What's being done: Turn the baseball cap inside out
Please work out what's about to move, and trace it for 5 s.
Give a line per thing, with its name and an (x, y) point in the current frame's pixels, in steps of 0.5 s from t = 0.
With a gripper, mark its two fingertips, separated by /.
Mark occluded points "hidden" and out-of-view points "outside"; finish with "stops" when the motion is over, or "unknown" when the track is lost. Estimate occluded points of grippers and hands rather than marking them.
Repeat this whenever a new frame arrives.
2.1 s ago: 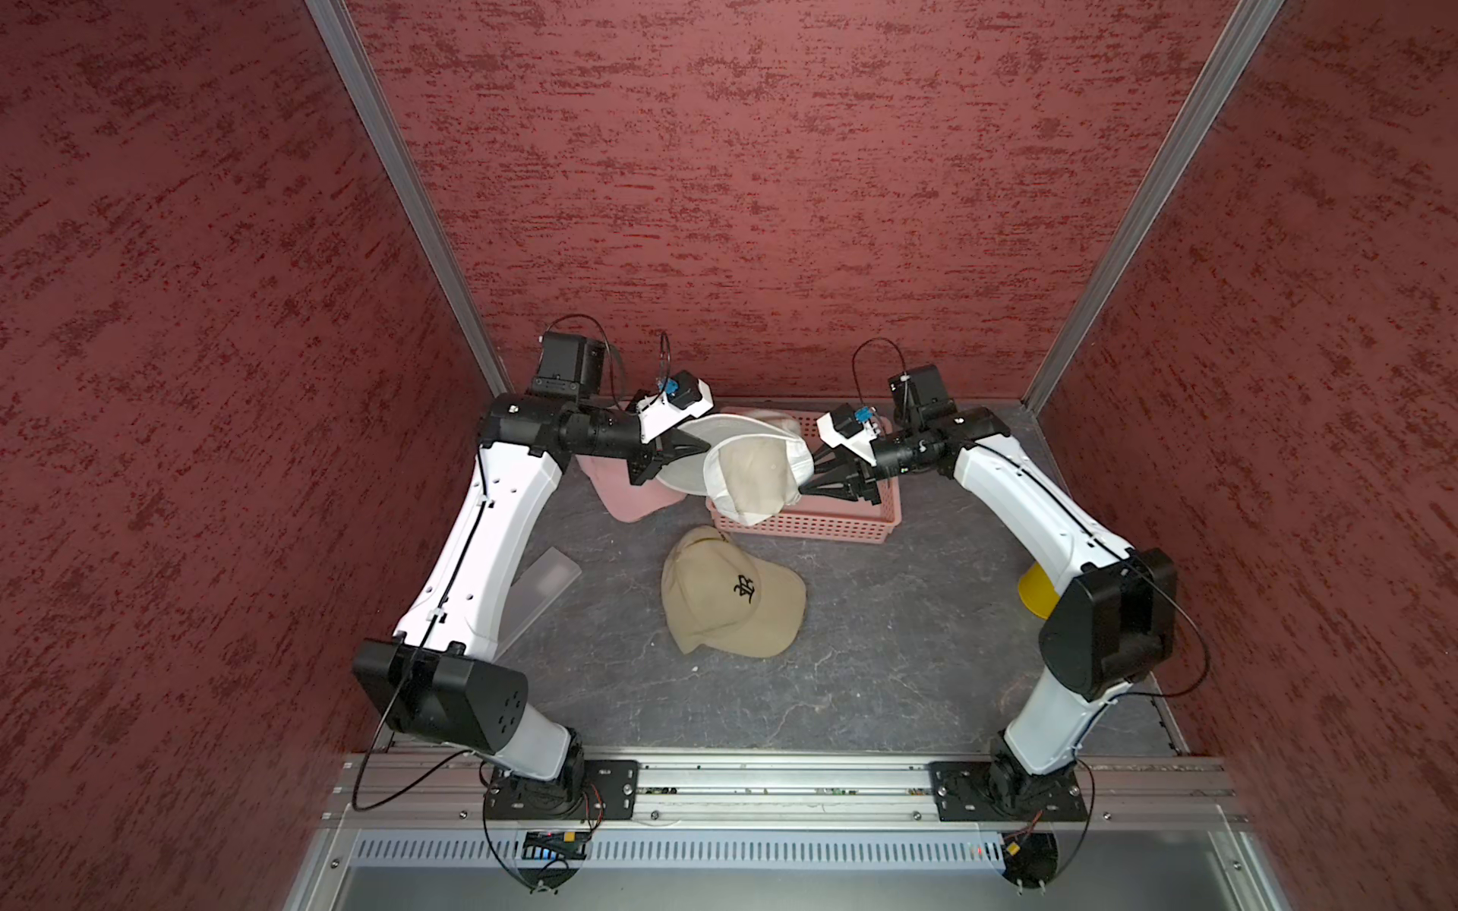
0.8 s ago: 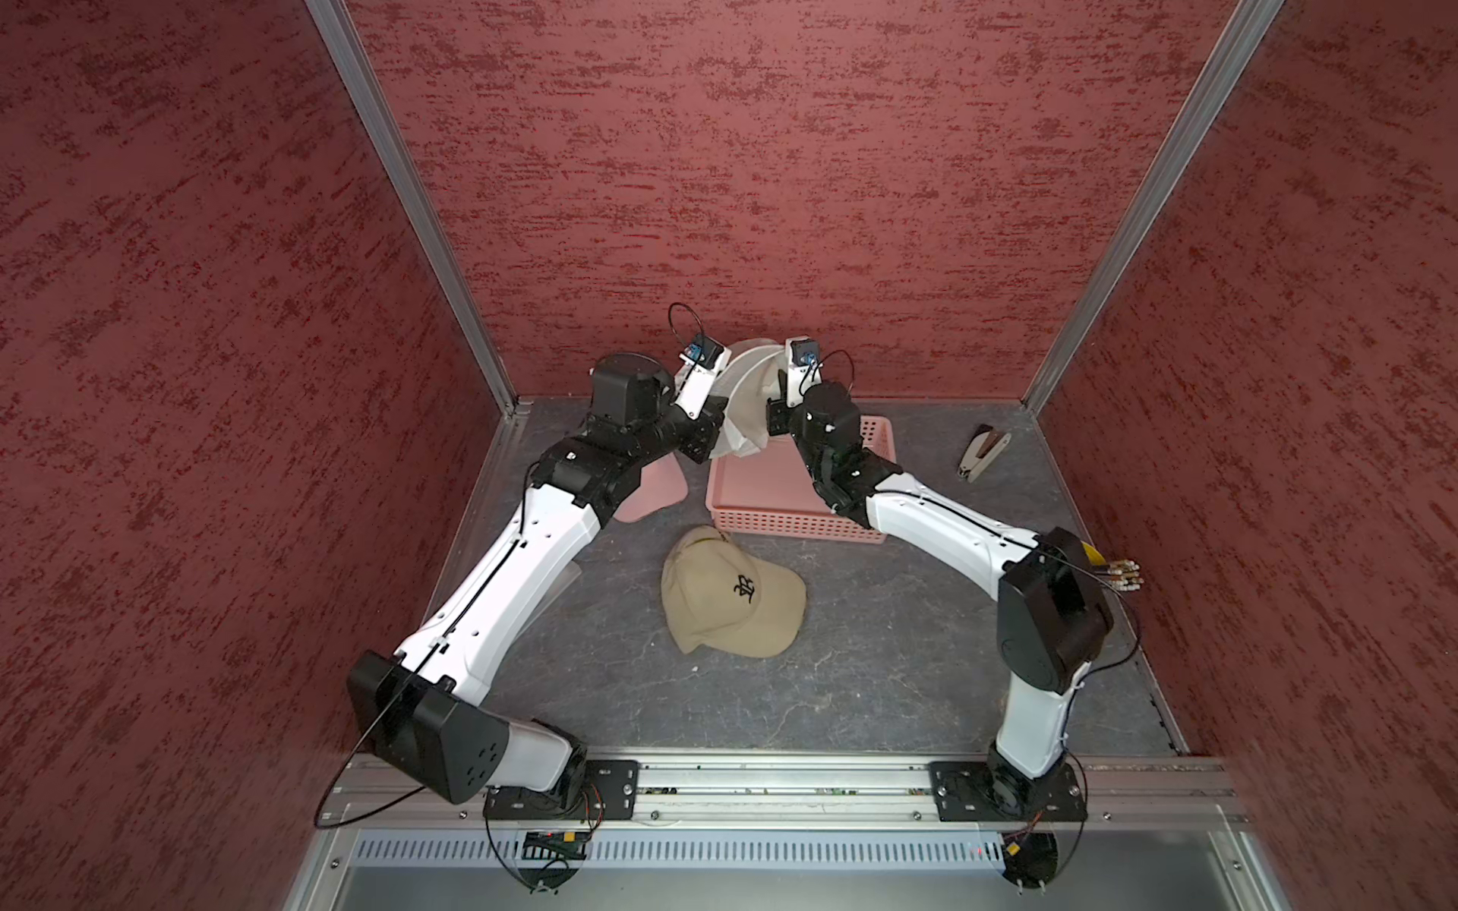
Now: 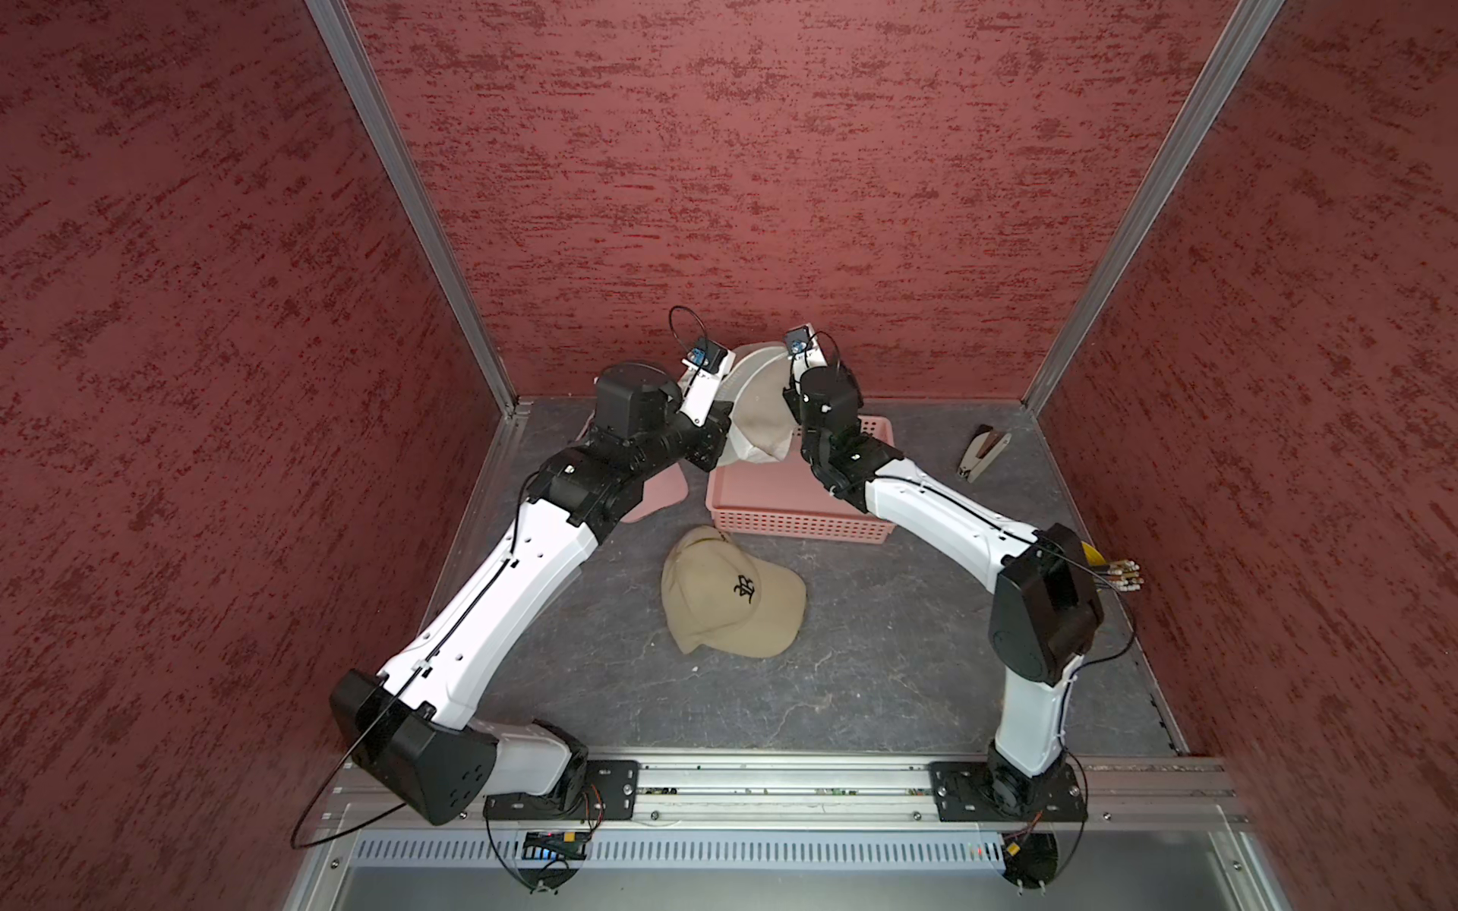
white baseball cap: (759, 403) (751, 387) (747, 383) (718, 352) (698, 331) (701, 334) (710, 336) (722, 350) (744, 373) (743, 392) (740, 411)
robot's left gripper: (728, 404)/(731, 405) (714, 390)/(716, 392) (705, 385)/(708, 386) (636, 338)/(639, 338) (669, 350)/(671, 350) (667, 354)/(670, 354) (672, 355)/(674, 355) (683, 367)/(686, 367) (724, 398)/(727, 399) (714, 410)/(717, 411) (702, 412)/(705, 413)
robot's right gripper: (816, 363)/(836, 357) (808, 379)/(845, 367) (812, 390)/(848, 377) (795, 404)/(822, 398) (764, 391)/(777, 403) (753, 386)/(759, 398) (751, 369)/(754, 379) (745, 374)/(747, 379) (759, 414)/(771, 423) (803, 405)/(821, 411) (788, 419)/(816, 416)

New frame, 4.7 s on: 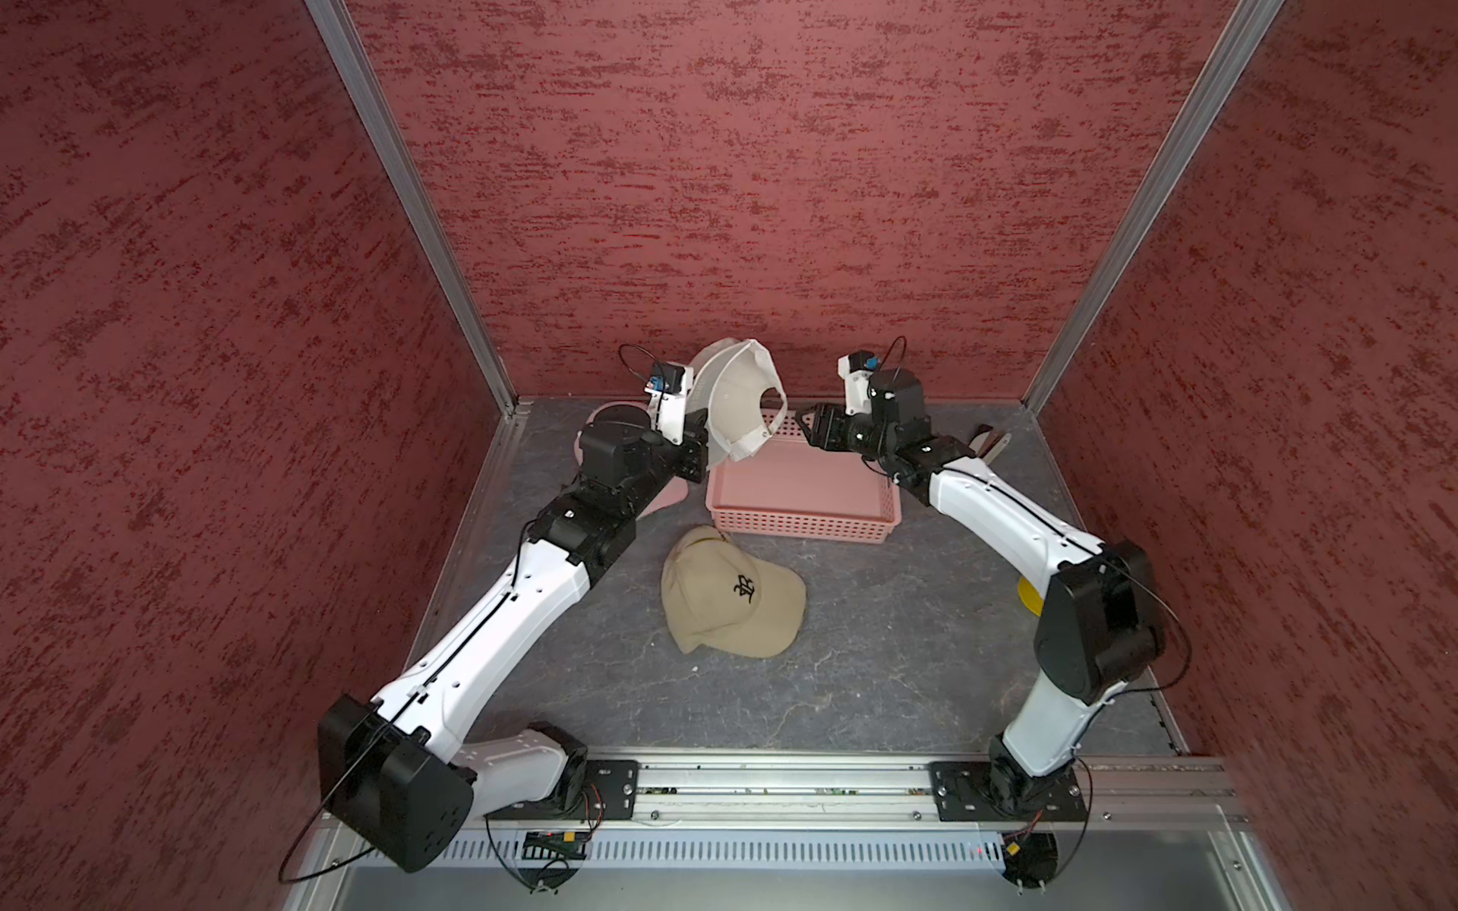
white baseball cap: (736, 399) (743, 419) (759, 432) (750, 419) (747, 376) (734, 355) (734, 364) (743, 369) (765, 373) (786, 377) (786, 377)
pink plastic basket: (804, 476) (804, 476) (804, 476) (804, 476) (804, 476) (804, 476) (804, 476) (797, 471) (790, 456) (782, 441) (777, 435)
robot's left gripper: (702, 411)/(705, 412) (714, 424)/(717, 425) (723, 441)/(725, 442) (718, 418)/(720, 420) (726, 400)/(728, 403) (709, 393)/(712, 395) (710, 399)/(713, 401) (717, 402)/(719, 405) (723, 406)/(725, 409) (760, 435)/(761, 438) (764, 416)/(765, 418)
robot's right gripper: (797, 415)/(823, 418) (786, 416)/(813, 413) (814, 399)/(819, 399) (776, 415)/(802, 414) (807, 420)/(843, 424) (871, 467)/(901, 472) (885, 474)/(911, 478) (875, 471)/(884, 474) (845, 431)/(859, 437) (901, 408)/(930, 422) (852, 459)/(878, 474)

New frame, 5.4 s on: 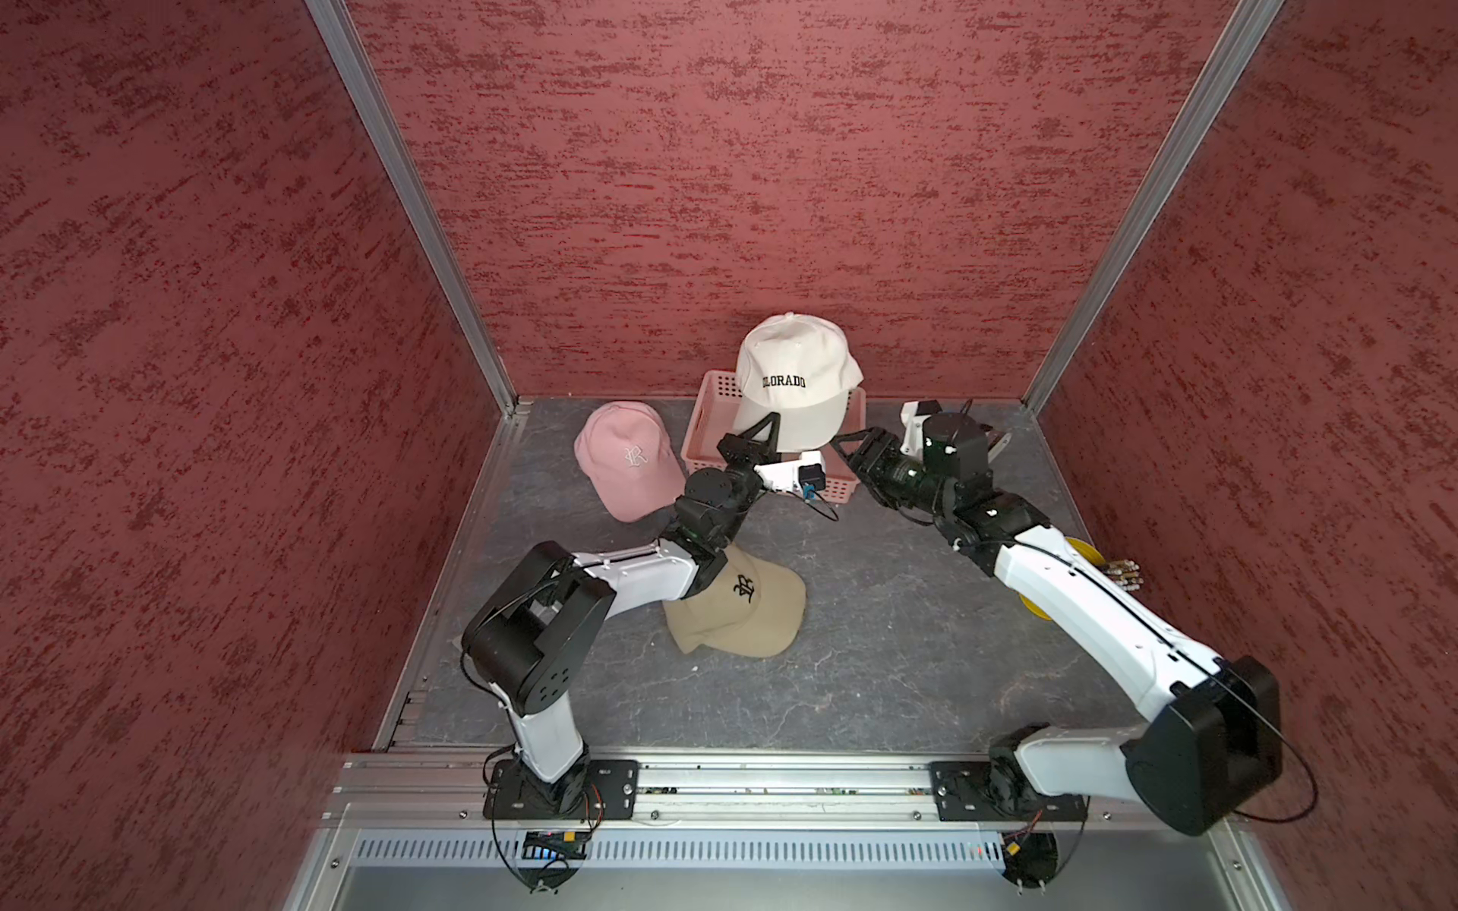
white baseball cap: (797, 380) (809, 399) (820, 408) (858, 424) (895, 441) (916, 455) (911, 494) (907, 511) stops
robot's left gripper: (778, 416)/(779, 417) (789, 430)/(789, 432) (777, 411)/(798, 453) (719, 423)/(763, 465) (686, 417)/(741, 452) (675, 411)/(732, 443) (677, 412)/(734, 444) (682, 392)/(739, 423) (586, 418)/(647, 422) (524, 480)/(582, 465) (536, 497)/(592, 487)
robot's right gripper: (831, 442)/(848, 463) (814, 437)/(820, 449) (832, 438)/(833, 439) (930, 420)/(930, 422) (925, 458)/(925, 459) (916, 486)/(916, 487) (911, 524)/(923, 550) (893, 567)/(921, 597) (892, 467)/(942, 482) (930, 487)/(988, 490) (922, 534)/(975, 533)

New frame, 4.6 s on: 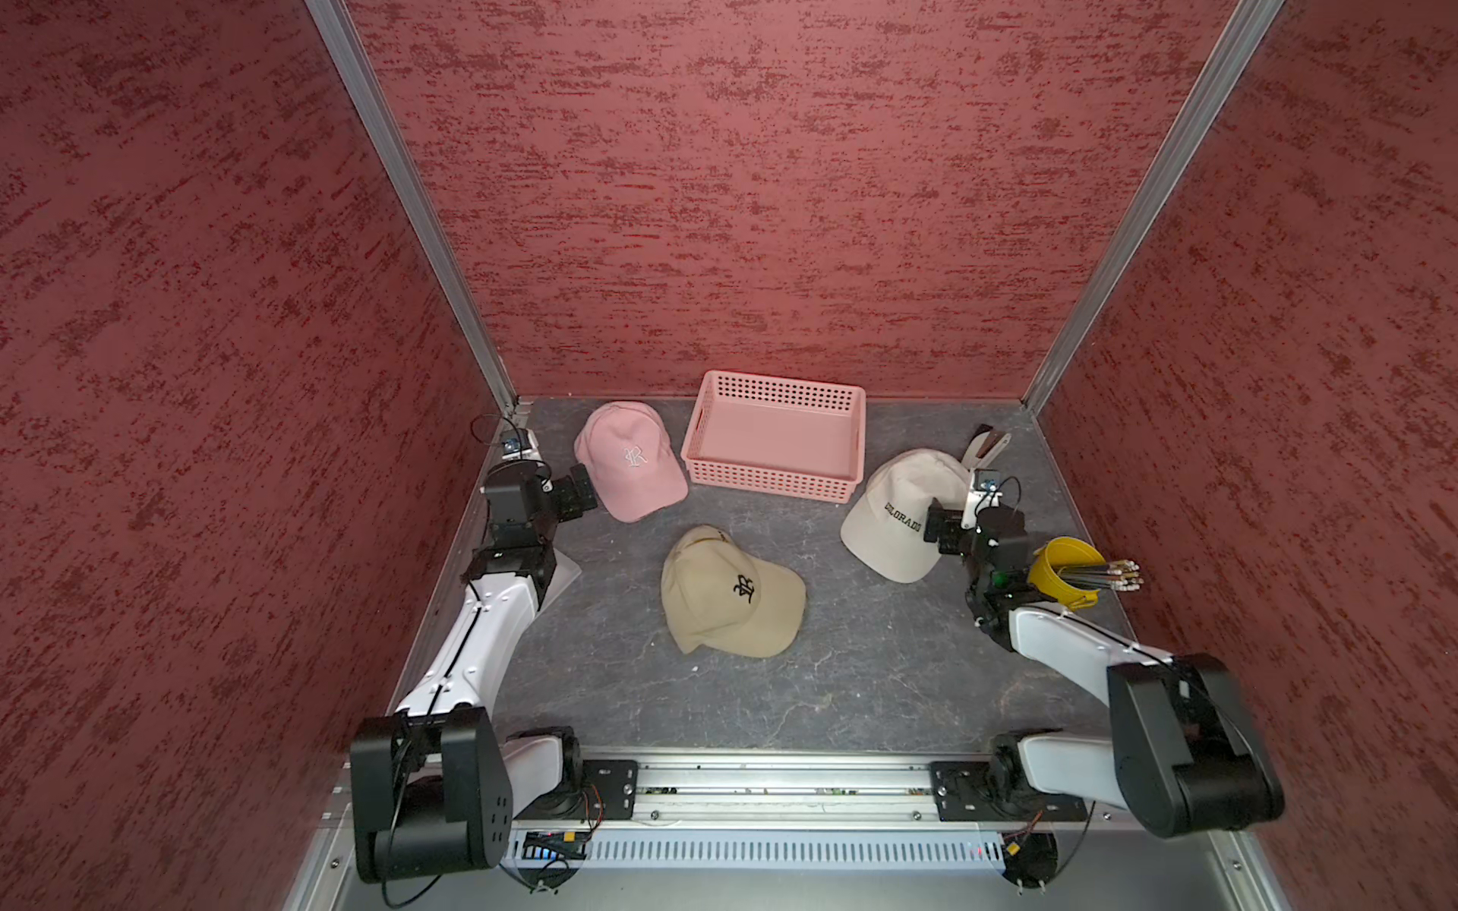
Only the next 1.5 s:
robot's left gripper: (523, 483)/(581, 468) (547, 499)/(604, 493) (579, 518)/(632, 519) (578, 514)/(633, 515)

